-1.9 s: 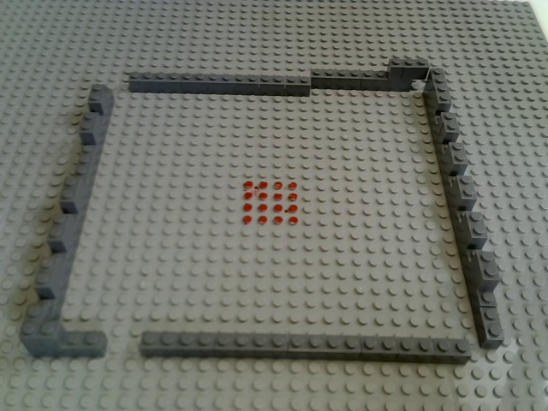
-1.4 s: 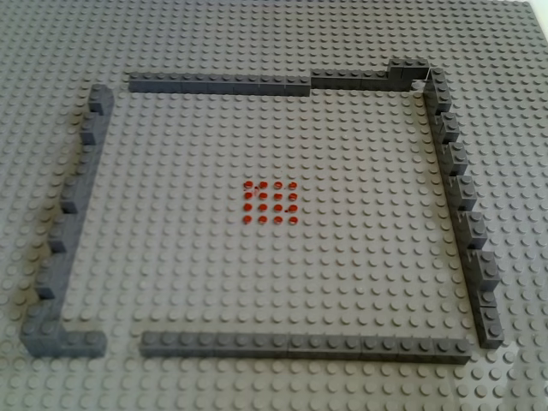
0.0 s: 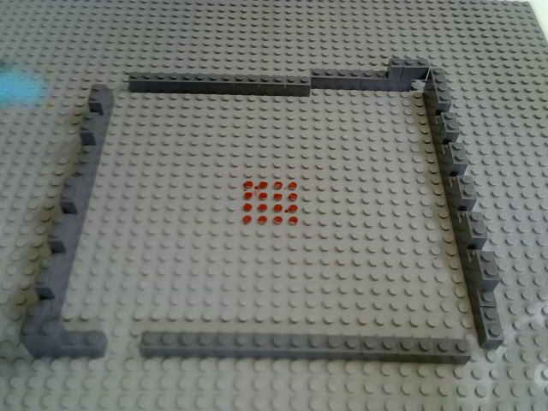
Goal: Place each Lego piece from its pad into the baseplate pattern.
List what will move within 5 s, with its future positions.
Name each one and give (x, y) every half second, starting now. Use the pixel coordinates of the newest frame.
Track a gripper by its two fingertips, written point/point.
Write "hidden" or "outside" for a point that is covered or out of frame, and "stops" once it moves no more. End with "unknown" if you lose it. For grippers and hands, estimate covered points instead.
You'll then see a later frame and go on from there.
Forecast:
yellow Lego block: hidden (526, 195) (358, 125) (311, 160) (281, 183) (278, 188) stops
green Lego block: hidden (14, 216) (50, 158) (61, 148) (65, 144) (69, 151) (90, 155) (125, 154) (155, 158) (173, 164) (185, 171)
left gripper: outside outside (2, 115)/(55, 134) (15, 112)/(68, 126) (20, 113)/(73, 125) (26, 121)/(79, 134) (52, 128)/(104, 139) (91, 132)/(142, 138) (126, 139)/(175, 142) (147, 146)/(194, 149) (160, 153)/(207, 157)
right gripper: outside (536, 175)/(546, 178) (345, 105)/(391, 108) (299, 142)/(344, 144) (270, 166)/(314, 168) (248, 167)/(308, 173) (255, 147)/(320, 156) (330, 104)/(361, 111) outside outside outside

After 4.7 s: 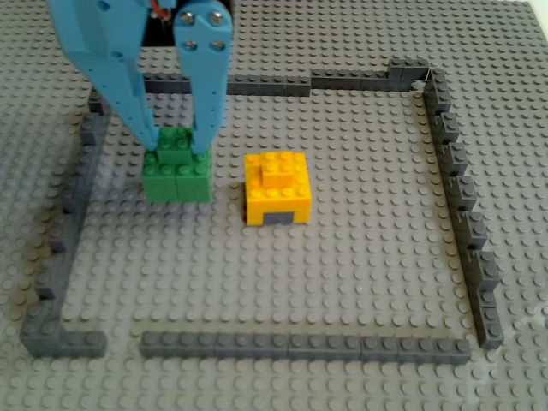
green Lego block: (177, 166) (190, 174) (202, 182) (206, 186) stops
left gripper: (152, 148)/(199, 152) (166, 157)/(213, 160) (179, 165)/(227, 168) (182, 169)/(230, 172) (178, 169)/(226, 174) (176, 178)/(251, 188) (158, 296)/(249, 123) outside outside outside outside

